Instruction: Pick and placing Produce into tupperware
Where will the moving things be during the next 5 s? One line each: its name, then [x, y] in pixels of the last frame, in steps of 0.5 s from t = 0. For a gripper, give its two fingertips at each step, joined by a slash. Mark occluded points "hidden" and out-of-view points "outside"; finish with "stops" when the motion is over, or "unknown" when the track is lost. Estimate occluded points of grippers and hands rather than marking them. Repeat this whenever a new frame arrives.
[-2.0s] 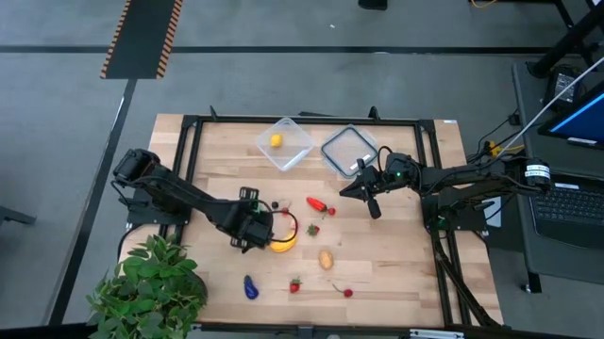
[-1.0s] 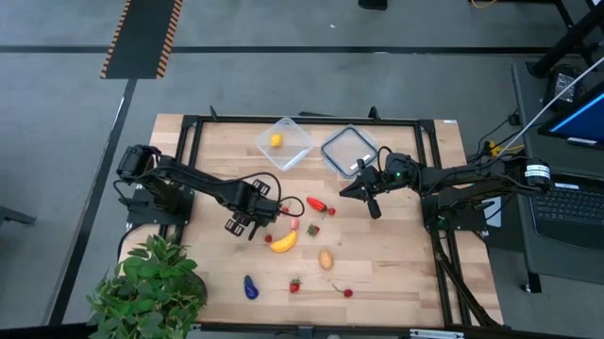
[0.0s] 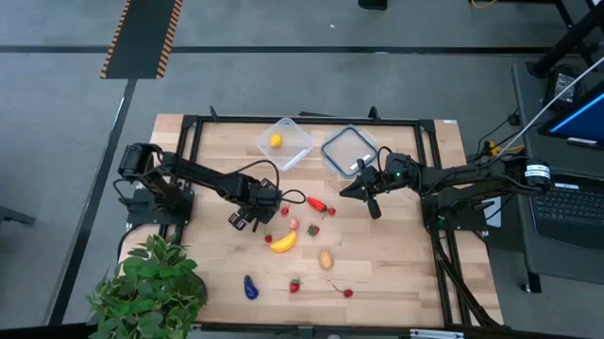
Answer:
green toy cucumber: hidden hidden hidden hidden hidden [256, 193] [258, 201] [267, 203] [287, 173] [289, 157] [291, 141]
robot's left gripper: [263, 205]/[256, 213] [259, 209]/[255, 217] [260, 208]/[259, 214] [263, 200]/[263, 207] [263, 185]/[263, 193] [261, 194]/[261, 201] [264, 203]/[262, 210] [274, 204]/[272, 211] [291, 172]/[293, 179] [293, 152]/[296, 158] [289, 138]/[291, 144]

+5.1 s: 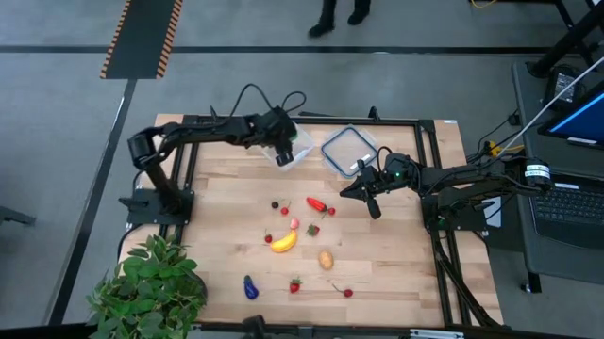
robot's left gripper: [289, 137]/[291, 143] [291, 136]/[294, 142] [288, 143]/[290, 148] [288, 141]/[290, 146] [287, 144]/[290, 148] [286, 143]/[290, 151] [280, 140]/[284, 148] [281, 135]/[285, 144] [267, 169]/[269, 180] [257, 193]/[255, 204] [249, 205]/[247, 217]
robot's right gripper: [340, 195]/[340, 194] [340, 195]/[340, 194] [340, 195]/[340, 194] [340, 195]/[340, 194] [340, 195]/[340, 194] [340, 195]/[340, 194] [340, 195]/[340, 194] [340, 202]/[340, 201] [340, 201]/[339, 200] [331, 202]/[331, 201] [329, 212]/[329, 210]

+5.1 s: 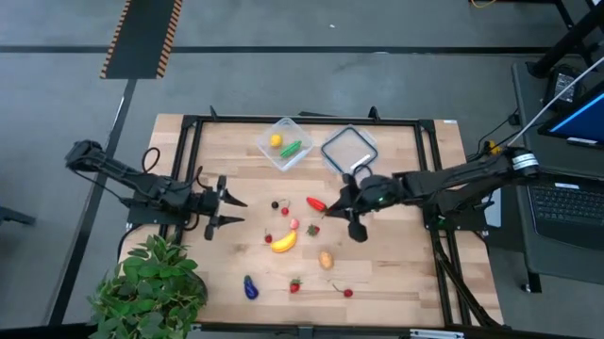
red chili pepper: [317, 204] [317, 204] [317, 204] [317, 204] [317, 204] [317, 204] [317, 204] [317, 204] hidden hidden [306, 193]
robot's right gripper: [325, 216]/[325, 213] [316, 225]/[317, 210] [312, 217]/[315, 202] [313, 212]/[317, 198] [314, 211]/[319, 197] [315, 214]/[320, 201] [316, 215]/[320, 202] [310, 212]/[314, 201] [310, 209]/[311, 207] [309, 211]/[310, 208] [303, 200]/[304, 198]

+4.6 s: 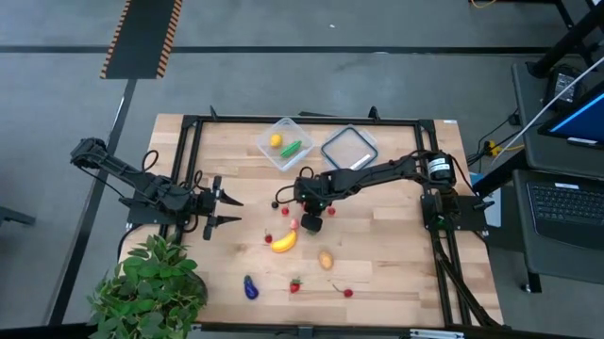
red chili pepper: hidden [306, 193] [319, 176] [328, 182] [338, 188] [341, 183] [330, 171] [313, 161] [296, 150] [285, 142] [285, 141]
robot's right gripper: [307, 210]/[308, 207] [303, 196]/[304, 193] [316, 181]/[317, 178] [325, 186]/[325, 183] [336, 193]/[335, 190] [336, 184]/[336, 181] [328, 170]/[329, 168] [296, 158]/[296, 156] [285, 149]/[285, 147] stops

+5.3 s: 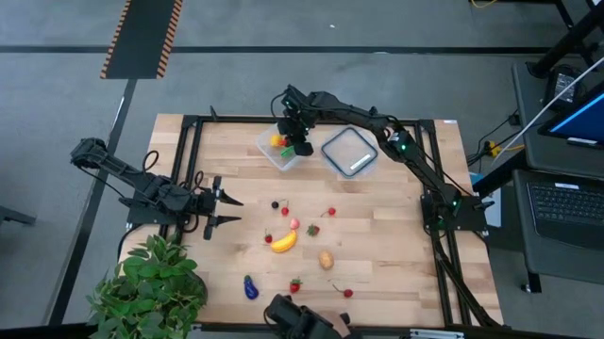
robot's left gripper: [244, 206]/[242, 218] [244, 206]/[242, 218] [244, 206]/[242, 218] [244, 206]/[242, 218] [244, 202]/[243, 215] [244, 202]/[243, 214] [244, 207]/[242, 220] [246, 211]/[243, 223] [255, 211]/[253, 223] [268, 211]/[267, 223] [273, 218]/[274, 230]
robot's right gripper: [287, 147]/[286, 143] [282, 143]/[282, 139] [283, 143]/[283, 137] [281, 134]/[281, 125] [282, 135]/[282, 135] [282, 170]/[282, 170] [276, 209]/[276, 209] [279, 229]/[279, 229] [312, 204]/[312, 204] [329, 198]/[329, 197] [329, 193]/[329, 193]

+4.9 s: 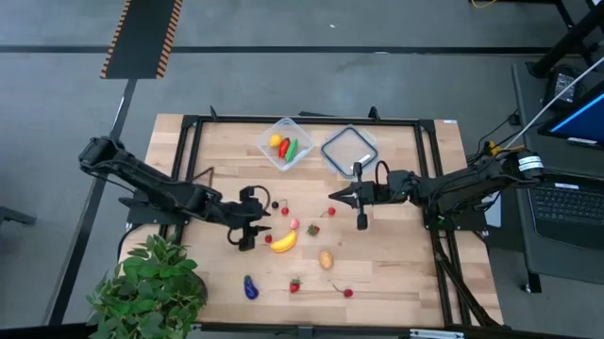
robot's left gripper: [271, 216]/[271, 228] [282, 232]/[283, 244] [285, 239]/[287, 251] [285, 241]/[288, 253] [286, 241]/[289, 252] [290, 245]/[292, 256] [293, 244]/[295, 256] [280, 234]/[284, 248] [282, 236]/[286, 249] stops
robot's right gripper: [329, 196]/[329, 196] [329, 198]/[329, 198] [329, 203]/[329, 201] [331, 207]/[330, 206] [331, 208]/[330, 206] [331, 208]/[331, 206] [332, 212]/[331, 210] stops

